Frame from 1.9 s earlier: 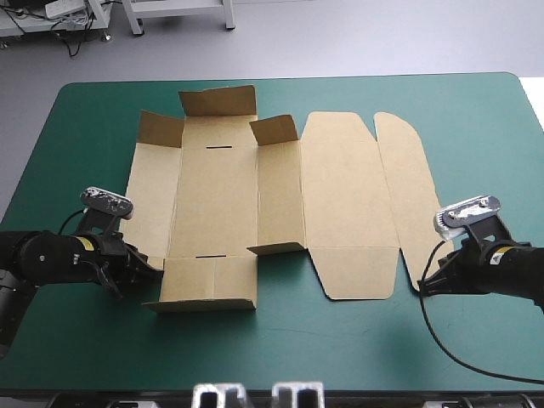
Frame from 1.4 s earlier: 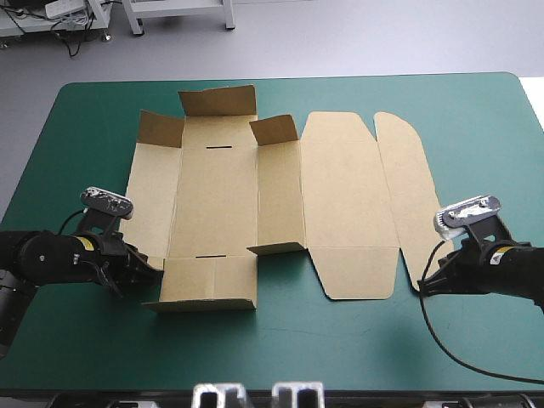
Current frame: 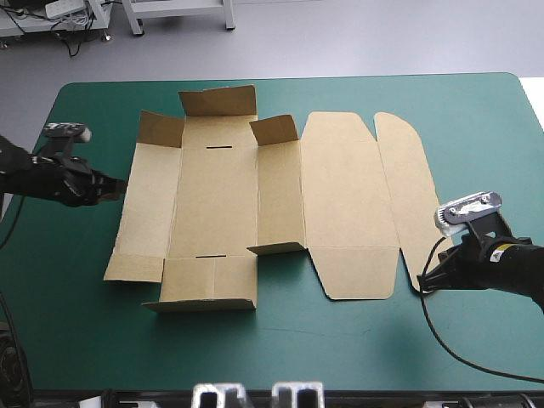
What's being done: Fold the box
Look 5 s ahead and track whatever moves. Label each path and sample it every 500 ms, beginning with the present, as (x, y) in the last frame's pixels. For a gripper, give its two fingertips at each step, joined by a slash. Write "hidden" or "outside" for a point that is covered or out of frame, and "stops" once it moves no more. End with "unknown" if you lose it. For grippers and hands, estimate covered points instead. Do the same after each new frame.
brown cardboard box: (277, 199) (278, 199) (279, 199) (280, 199) (282, 199) (289, 213) (296, 227) (302, 243) (304, 265) (304, 273) (305, 269)
left gripper: (122, 191)/(118, 199) (134, 204)/(126, 211) (147, 216)/(135, 223) (160, 228)/(143, 235) (158, 228)/(154, 233) (173, 199)/(170, 199) (188, 169)/(186, 166) (205, 151)/(203, 145) (224, 167)/(223, 158) (235, 175)/(234, 147) (237, 184)/(230, 142)
right gripper: (428, 281)/(430, 285) (428, 281)/(430, 284) (428, 281)/(430, 284) (428, 280)/(430, 284) (428, 280)/(430, 284) (433, 260)/(436, 263) (439, 239)/(442, 242) (444, 219)/(448, 223) (447, 203)/(450, 206) (433, 162)/(436, 166) (407, 107)/(411, 111)

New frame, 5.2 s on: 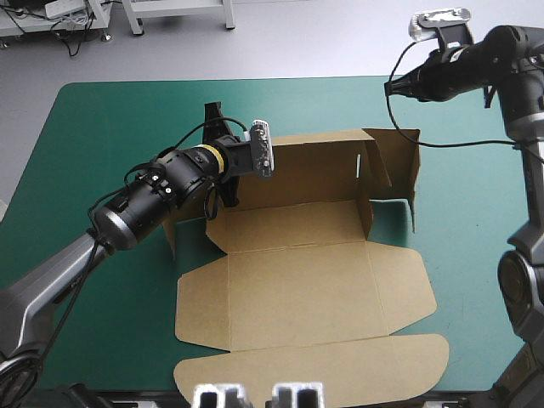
brown cardboard box: (306, 268) (298, 264) (296, 262) (292, 263) (292, 263) (292, 263) (292, 263) (294, 263) (306, 259) stops
left gripper: (236, 188)/(228, 144) (235, 190)/(227, 146) (232, 191)/(221, 148) (232, 191)/(221, 148) (232, 191)/(221, 148) (232, 191)/(221, 148) (232, 191)/(221, 148) (232, 191)/(221, 148) (241, 197)/(230, 153) stops
right gripper: (400, 90)/(403, 94) (386, 104)/(389, 109) (379, 111)/(382, 115) (372, 130)/(376, 134) (370, 158)/(372, 162) (356, 175)/(361, 172) (345, 196)/(358, 182) (326, 207)/(353, 188) (335, 184)/(360, 176) (349, 174)/(359, 172) (349, 175)/(359, 172)

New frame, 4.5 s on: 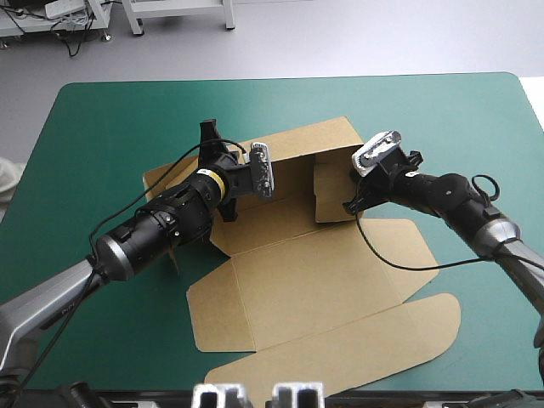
brown cardboard box: (306, 259) (304, 260) (302, 261) (300, 263) (299, 263) (299, 263) (299, 263) (300, 263) (300, 263) (300, 265) (297, 268)
left gripper: (241, 197)/(230, 153) (242, 198)/(231, 153) (243, 199)/(233, 154) (244, 199)/(234, 154) (245, 199)/(235, 154) (245, 199)/(235, 154) (244, 199)/(234, 154) (243, 198)/(233, 153) (243, 198)/(233, 153) (250, 199)/(238, 153) (255, 197)/(235, 149)
right gripper: (349, 174)/(360, 172) (349, 175)/(359, 172) (348, 176)/(358, 172) (354, 178)/(367, 172) (371, 174)/(384, 167) (377, 185)/(390, 180) (359, 223)/(379, 214) (352, 212)/(367, 207) (346, 203)/(357, 201) (344, 202)/(353, 200) (336, 200)/(346, 198)

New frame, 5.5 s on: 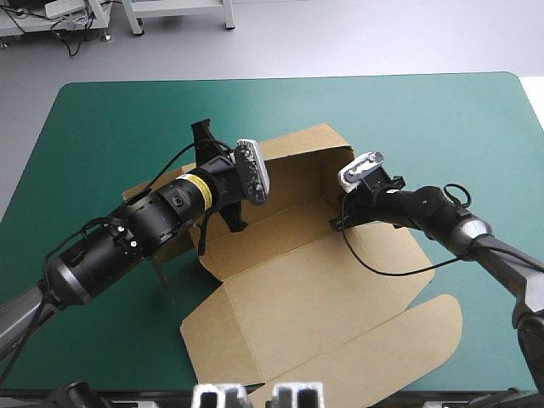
brown cardboard box: (299, 269) (306, 268) (316, 265) (326, 262) (337, 259) (330, 257) (327, 252) (328, 252) (332, 242) (336, 210) (338, 200)
left gripper: (250, 206)/(230, 155) (265, 222)/(250, 168) (215, 200)/(204, 163) (164, 179)/(158, 158) (114, 157)/(112, 152) (116, 159)/(114, 154) (116, 159)/(114, 153) (116, 159)/(115, 154) (115, 161)/(113, 156) (142, 158)/(141, 155) (194, 149)/(194, 145)
right gripper: (339, 200)/(347, 198) (343, 197)/(350, 195) (359, 196)/(367, 194) (375, 194)/(383, 192) (392, 192)/(399, 191) (379, 191)/(387, 190) (371, 186)/(379, 184) (370, 178)/(377, 176) (378, 163)/(386, 161) (401, 130)/(408, 129) (402, 120)/(410, 119)

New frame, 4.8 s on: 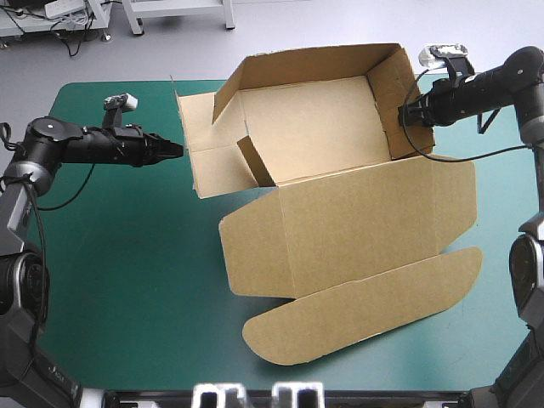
brown cardboard box: (333, 201) (344, 200) (355, 198) (356, 197) (349, 194) (322, 174) (296, 170) (300, 176) (318, 224) (307, 243) (308, 246)
left gripper: (183, 153)/(183, 149) (210, 144)/(210, 139) (237, 135)/(237, 129) (248, 133)/(245, 131) (247, 134)/(240, 140) (250, 111)/(234, 120) (232, 107)/(214, 117) (229, 114)/(217, 118) (240, 161)/(232, 161) (235, 177)/(228, 178) (236, 167)/(223, 169)
right gripper: (402, 120)/(410, 120) (402, 119)/(409, 119) (401, 118)/(409, 118) (392, 117)/(400, 116) (377, 114)/(385, 113) (371, 107)/(378, 107) (358, 103)/(366, 104) (360, 111)/(367, 112) (370, 152)/(378, 152) (358, 173)/(365, 171) (353, 163)/(362, 161)

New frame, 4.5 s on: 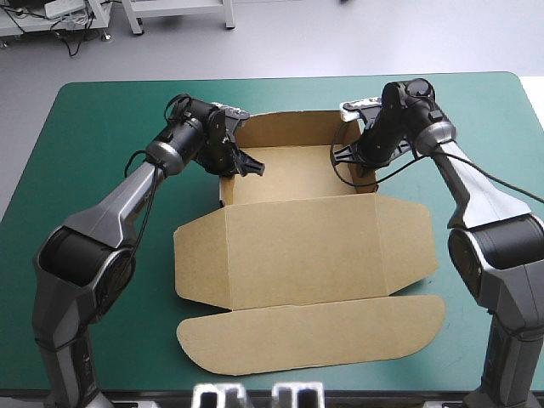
brown cardboard box: (307, 243) (308, 245) (310, 248) (311, 250) (311, 250) (312, 250) (347, 238) (403, 220) (449, 211) (467, 212) (469, 212)
left gripper: (235, 178)/(228, 178) (236, 168)/(224, 169) (236, 158)/(219, 160) (235, 148)/(214, 151) (173, 173)/(152, 169) (148, 246)/(129, 239) (149, 274)/(131, 266) (152, 272)/(133, 264) (153, 271)/(134, 262) (152, 269)/(133, 261) (156, 263)/(135, 249)
right gripper: (358, 173)/(366, 172) (354, 163)/(362, 162) (349, 153)/(358, 152) (345, 144)/(354, 143) (344, 149)/(356, 148) (342, 165)/(357, 163) (388, 164)/(403, 163) (463, 152)/(475, 152) (522, 149)/(531, 150) (538, 141)/(542, 145) (519, 89)/(537, 95)

